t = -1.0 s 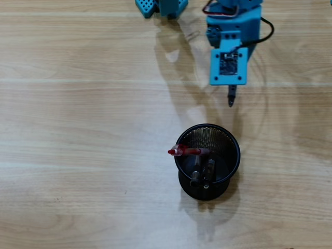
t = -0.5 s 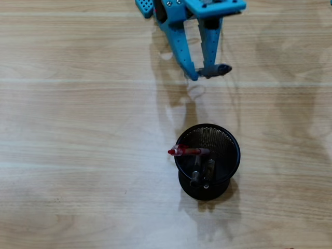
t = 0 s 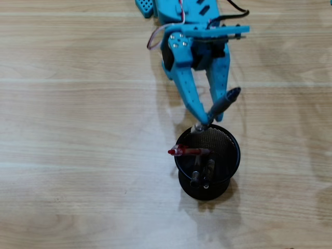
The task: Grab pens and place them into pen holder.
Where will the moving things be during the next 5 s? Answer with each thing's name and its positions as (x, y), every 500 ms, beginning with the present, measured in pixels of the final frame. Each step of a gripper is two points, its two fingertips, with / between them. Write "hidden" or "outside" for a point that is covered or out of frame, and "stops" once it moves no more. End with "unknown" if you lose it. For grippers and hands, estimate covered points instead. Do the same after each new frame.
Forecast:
black pen: (216, 110) (206, 136) (196, 161) (192, 171) stops
blue robot gripper: (205, 123)/(219, 120) (203, 127)/(218, 125) (202, 132)/(218, 129) (193, 114)/(207, 113) (179, 81)/(189, 84) (166, 49)/(171, 55) (164, 57)/(167, 58) (174, 59)/(176, 58) (179, 57)/(180, 56) (161, 60)/(162, 59) (161, 61)/(162, 59)

